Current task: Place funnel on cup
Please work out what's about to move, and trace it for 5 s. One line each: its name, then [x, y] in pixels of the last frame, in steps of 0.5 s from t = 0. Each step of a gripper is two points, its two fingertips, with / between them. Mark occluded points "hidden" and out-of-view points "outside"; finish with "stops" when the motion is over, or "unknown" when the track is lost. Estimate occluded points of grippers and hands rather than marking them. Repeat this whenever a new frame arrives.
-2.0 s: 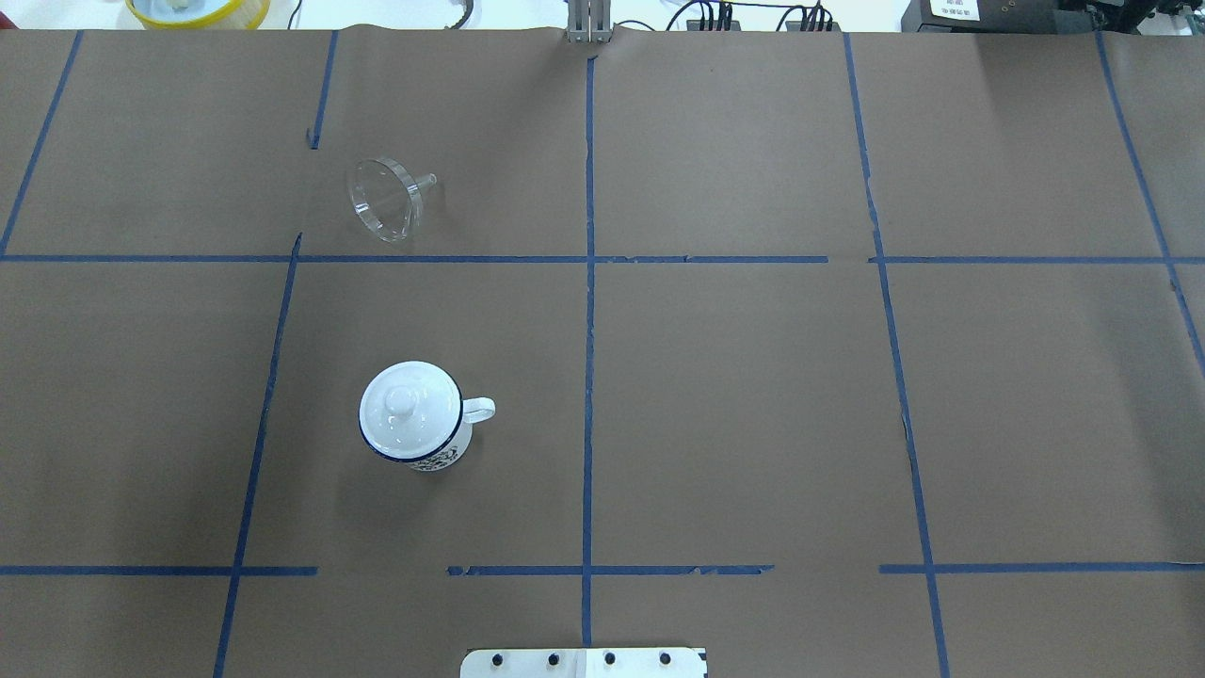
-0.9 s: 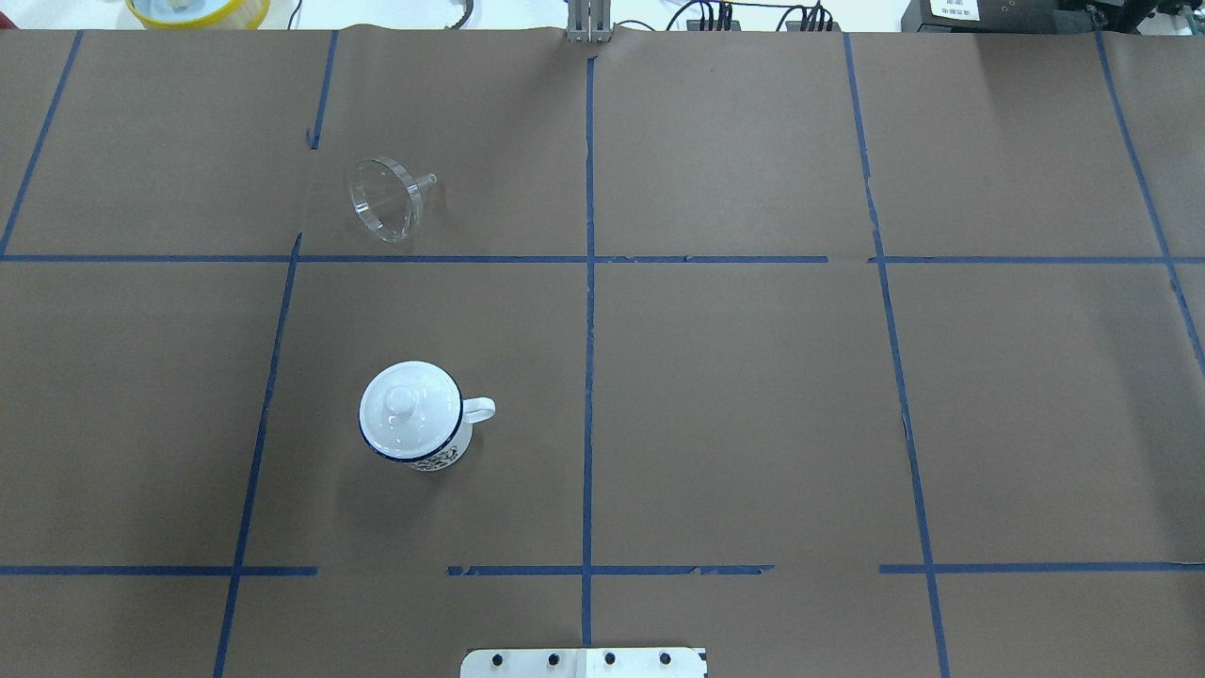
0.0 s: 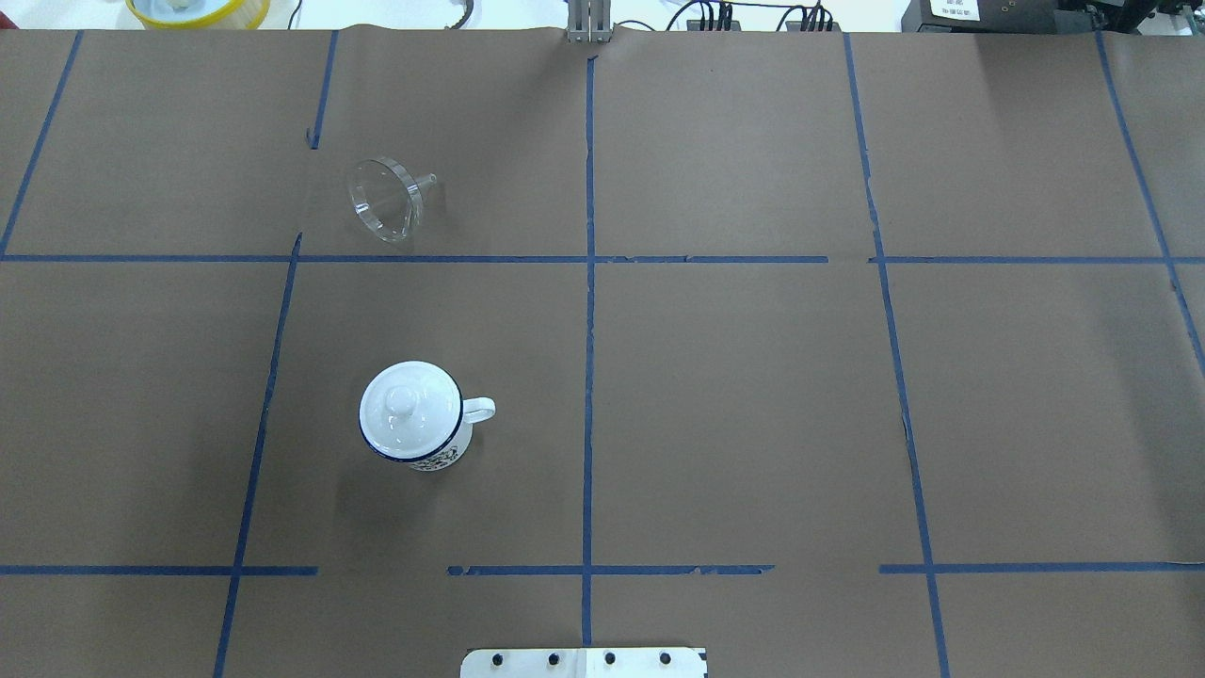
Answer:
white round lid: [410, 409] [410, 409] [410, 409] [410, 409] [410, 409] [410, 409] [410, 409] [402, 399] [374, 404] [341, 456] [315, 506]
robot's left gripper: outside/[76, 220] [222, 294]/[298, 252] [331, 378]/[401, 328] [354, 426]/[419, 378] [362, 427]/[422, 383] [373, 422]/[425, 384] [389, 413]/[415, 394] [385, 405]/[411, 386] [339, 373]/[367, 350] [283, 455]/[314, 433] [291, 510]/[319, 491]

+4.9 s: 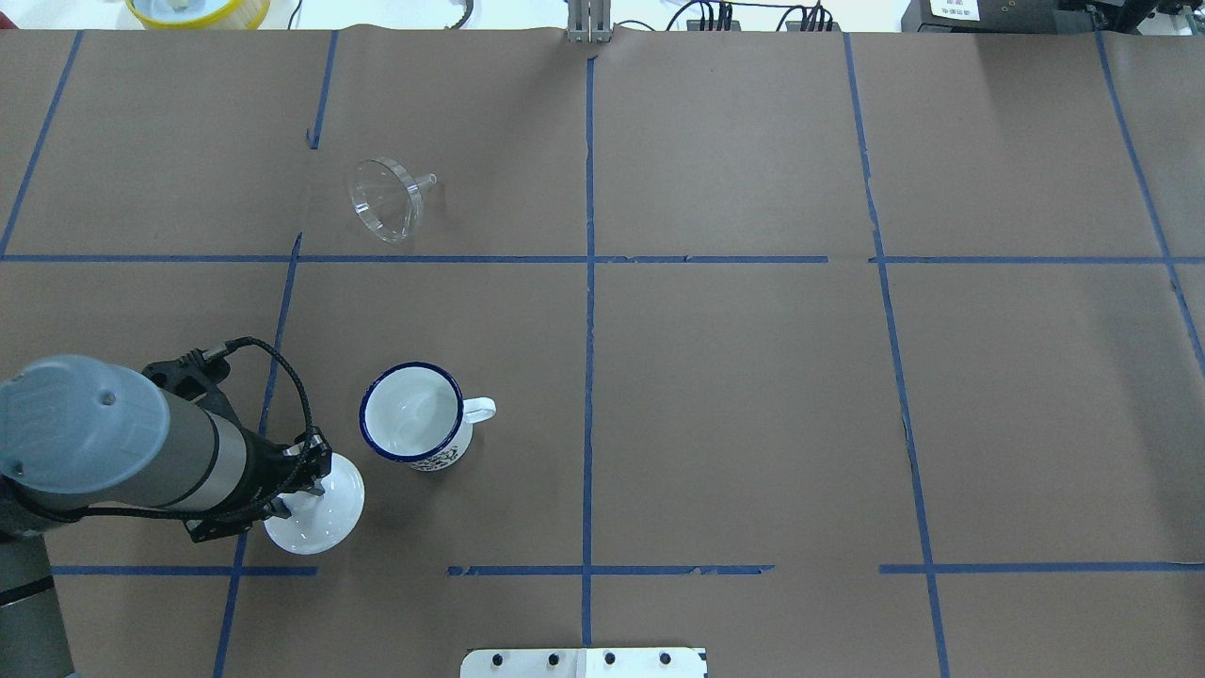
robot's left gripper: [287, 504]/[315, 485] [297, 523]/[323, 506] [291, 516]/[317, 498] [273, 508]/[319, 477] [222, 434]/[293, 392] [207, 304]/[270, 258] [298, 234]/[338, 177] [324, 204]/[342, 139] [344, 179]/[357, 115] [369, 188]/[379, 130] [381, 183]/[388, 136]

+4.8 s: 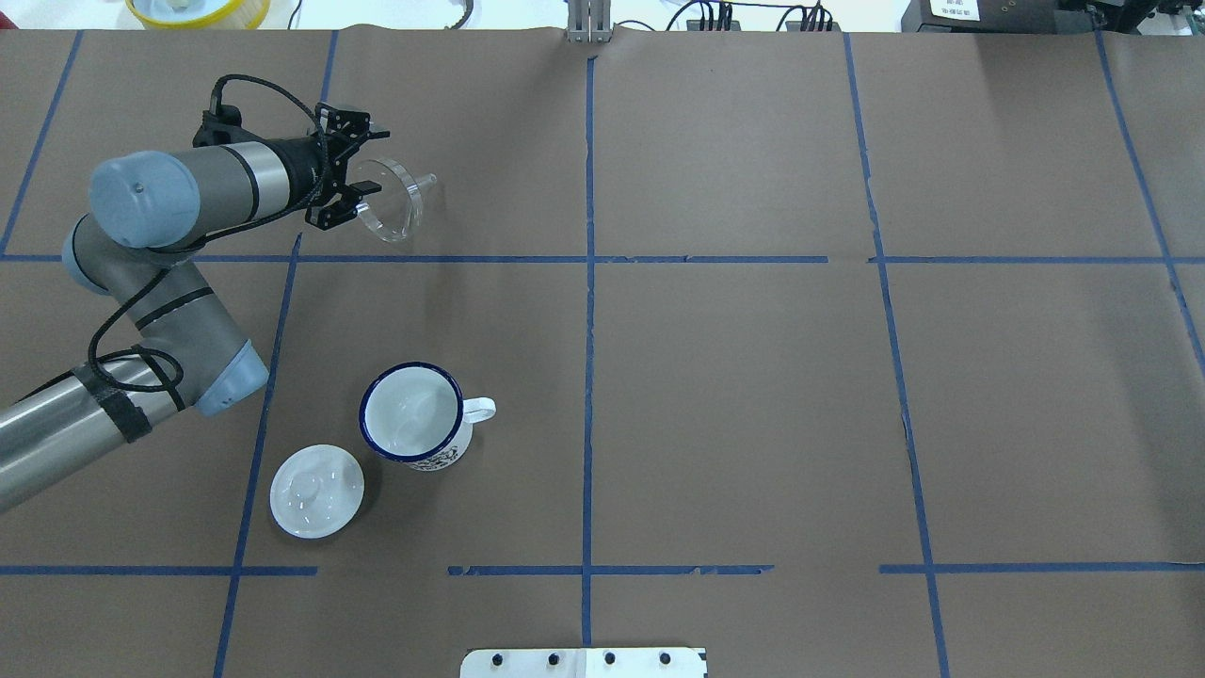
clear glass funnel: [390, 198] [390, 198] [390, 198] [396, 204] [400, 197] [387, 222] [353, 314] [372, 388] [392, 406] [402, 411] [405, 404]
robot's left gripper: [376, 185]/[384, 135] [386, 181]/[391, 138] [391, 177]/[395, 153] [397, 170]/[398, 163] [411, 137]/[411, 134] [400, 161]/[401, 157] [387, 273]/[389, 270] [406, 345]/[409, 342] [430, 368]/[433, 366] [439, 381]/[441, 379] [440, 371]/[442, 369]

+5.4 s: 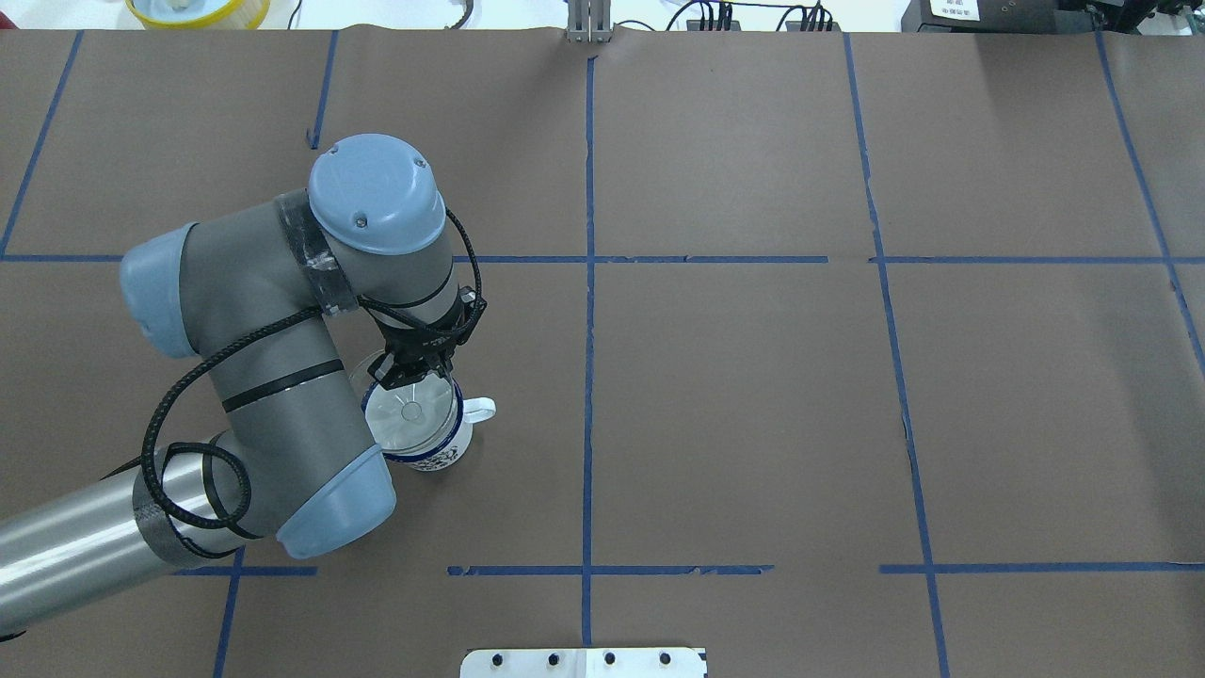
robot's left gripper: [439, 370]/[442, 368] [437, 369]/[440, 367] [439, 367]/[441, 365] [439, 368]/[442, 366] [439, 370]/[441, 367] [428, 378]/[452, 358] [394, 359]/[460, 311] [274, 278]/[357, 250] [23, 226]/[110, 219] outside outside

